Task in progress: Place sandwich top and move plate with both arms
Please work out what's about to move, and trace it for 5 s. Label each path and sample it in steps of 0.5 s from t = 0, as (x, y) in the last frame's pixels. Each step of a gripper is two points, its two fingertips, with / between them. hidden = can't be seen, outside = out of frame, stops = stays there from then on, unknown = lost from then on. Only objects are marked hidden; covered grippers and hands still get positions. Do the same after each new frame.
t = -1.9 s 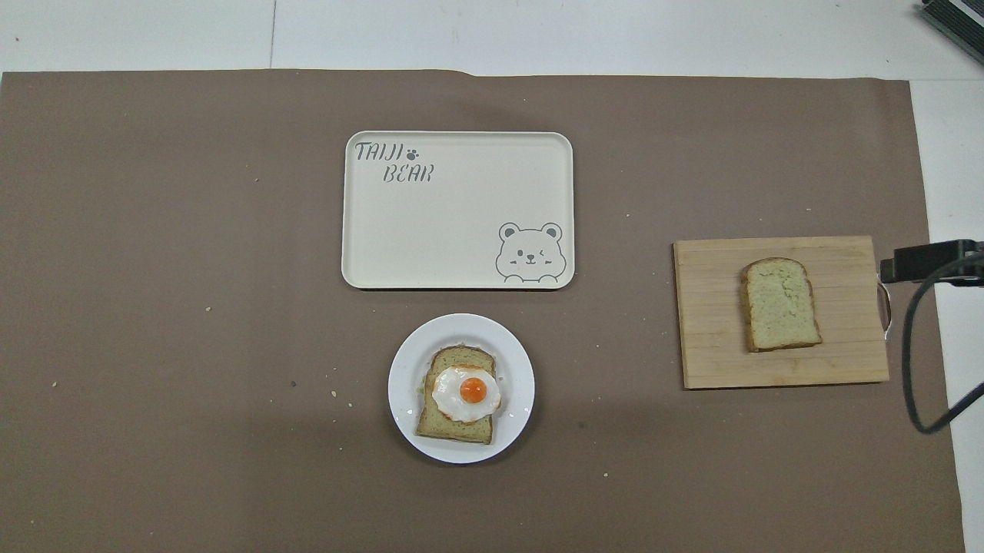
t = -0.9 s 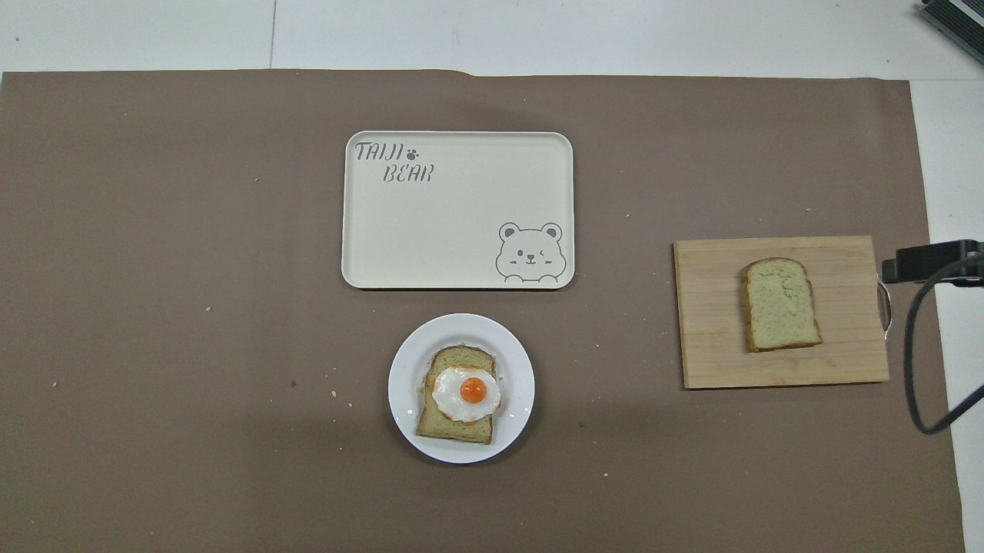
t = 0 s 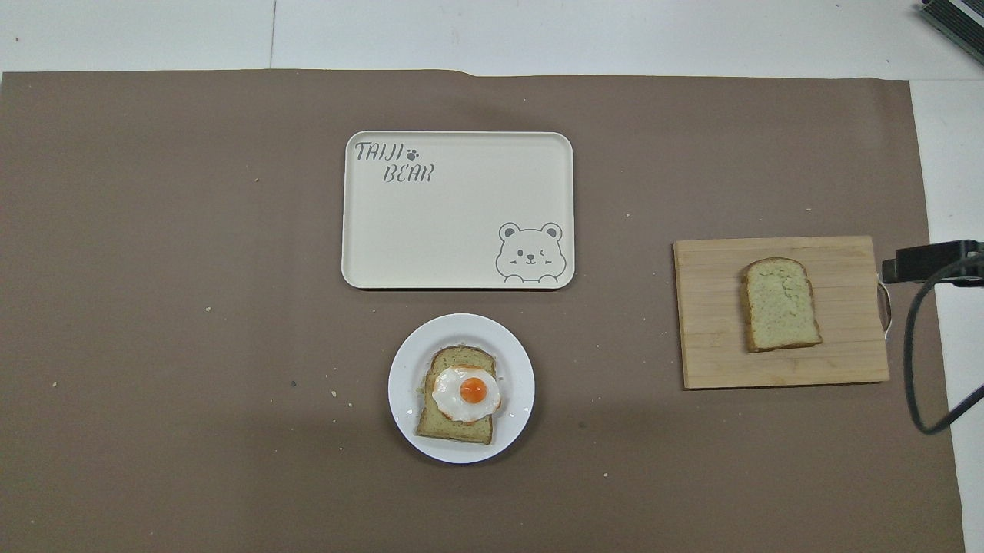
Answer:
robot's right gripper: (982, 275)/(891, 271) (982, 275)/(891, 271) (982, 278)/(890, 274) (982, 279)/(890, 275) (982, 279)/(892, 275) outside/(896, 275) outside/(897, 275) (982, 285)/(891, 279) (898, 274)/(825, 267) (845, 255)/(783, 254) (835, 271)/(783, 271)

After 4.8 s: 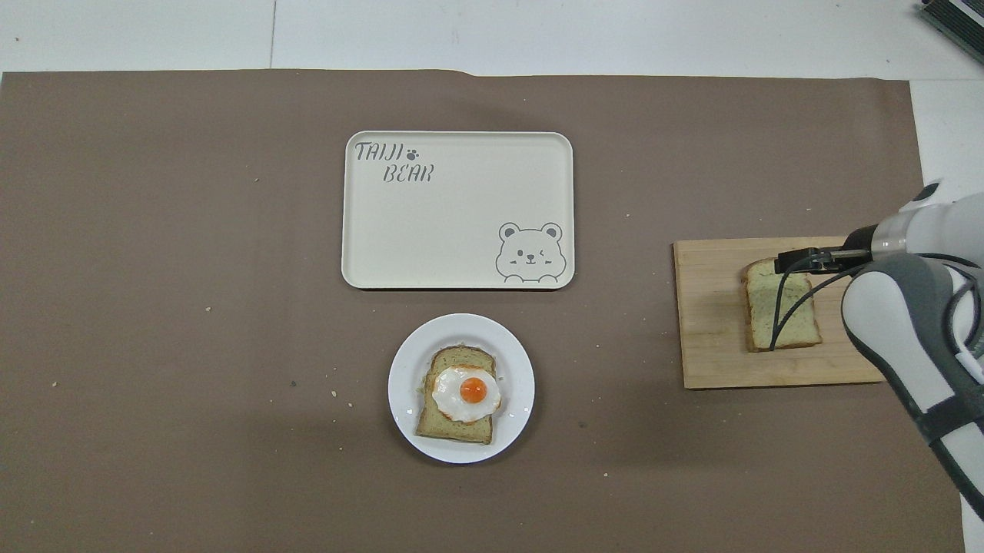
plain bread slice: (781, 304) (781, 304) (781, 304) (781, 304) (780, 297) (802, 290) (712, 296) (563, 301) (466, 332) (455, 374) (459, 391)
robot's right gripper: (833, 265)/(778, 266) (836, 289)/(788, 288) (832, 307)/(787, 307) (804, 306)/(792, 305) (804, 294)/(799, 294) (831, 285)/(826, 285) (741, 288)/(735, 288) (590, 303)/(585, 303) (488, 339)/(482, 338) (481, 380)/(476, 379) (487, 396)/(482, 395)

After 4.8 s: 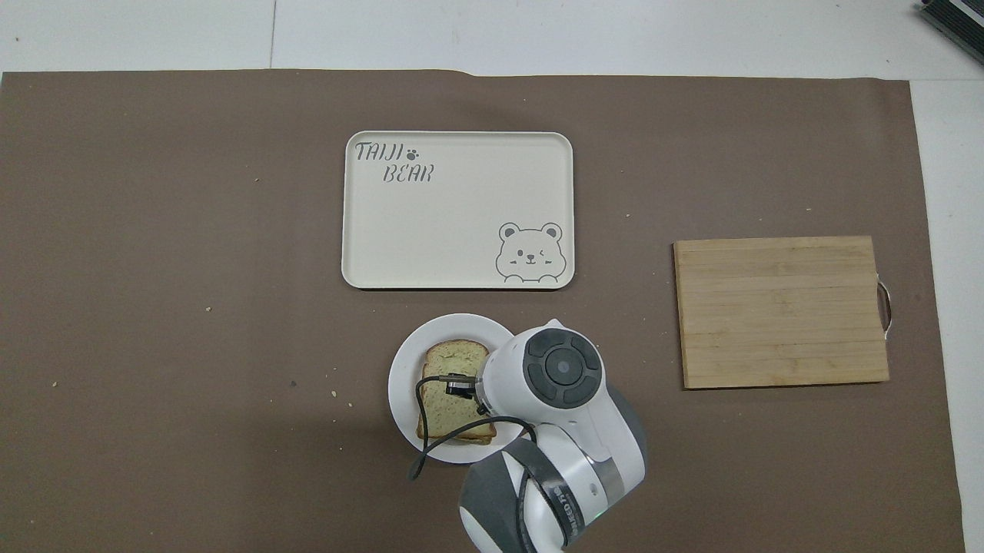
robot's right gripper: (483, 393)/(478, 393) (499, 389)/(475, 386) (582, 307)/(523, 298) (660, 270)/(597, 257) (769, 257)/(694, 242) (866, 261)/(780, 248) (967, 264)/(875, 262) (975, 267)/(883, 265) stops

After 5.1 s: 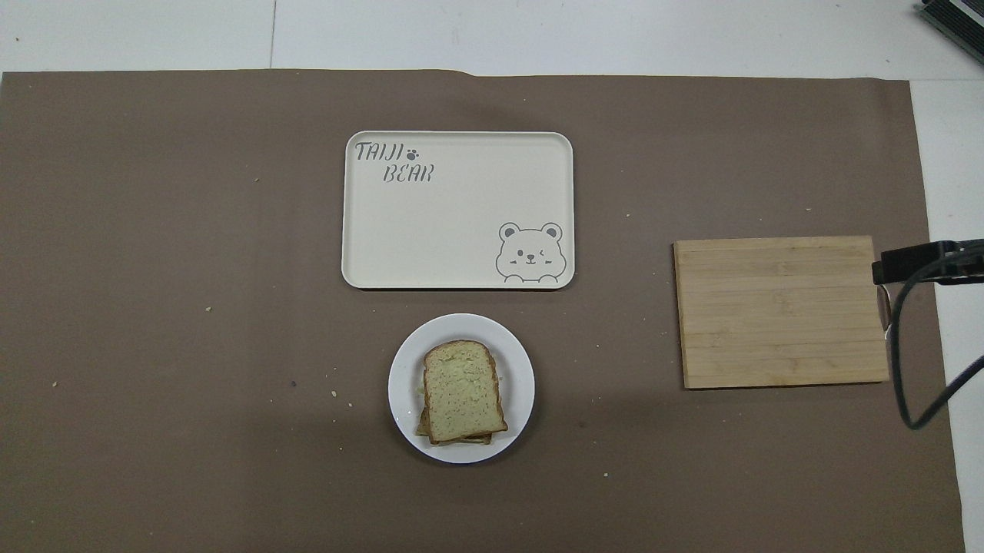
plain bread slice: (463, 392) (463, 392) (463, 392) (463, 392) (463, 392) (463, 392) (463, 391) (467, 384) (454, 366) (417, 295) (422, 231)
white round plate: (461, 389) (461, 389) (461, 389) (461, 389) (461, 389) (461, 389) (461, 388) (463, 382) (449, 364) (414, 293) (418, 230)
egg-topped bread slice: (458, 396) (458, 396) (458, 396) (458, 396) (458, 396) (458, 396) (458, 396) (461, 389) (446, 370) (413, 300) (418, 235)
robot's left gripper: outside (139, 337)/(77, 319) (302, 351)/(254, 341) (365, 370)/(324, 364) (381, 366)/(342, 362) (402, 368)/(370, 366) (413, 372)/(396, 371) (406, 369)/(404, 369) (387, 355)/(386, 355) (343, 283)/(341, 283) (339, 205)/(338, 205)

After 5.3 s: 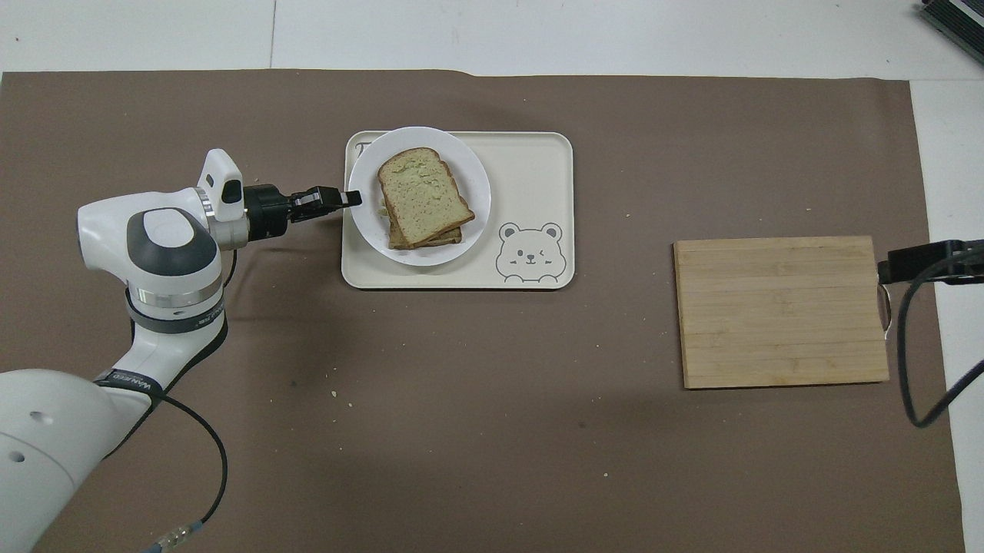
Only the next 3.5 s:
plain bread slice: (424, 197) (442, 198) stops
white round plate: (420, 197) (437, 197) stops
egg-topped bread slice: (421, 201) (438, 201) stops
robot's left gripper: (360, 194)/(359, 195) (377, 195)/(375, 196) (387, 192)/(368, 201) (330, 192)/(292, 190) (224, 215)/(170, 197) (116, 230)/(38, 213) (39, 268)/outside (24, 293)/outside

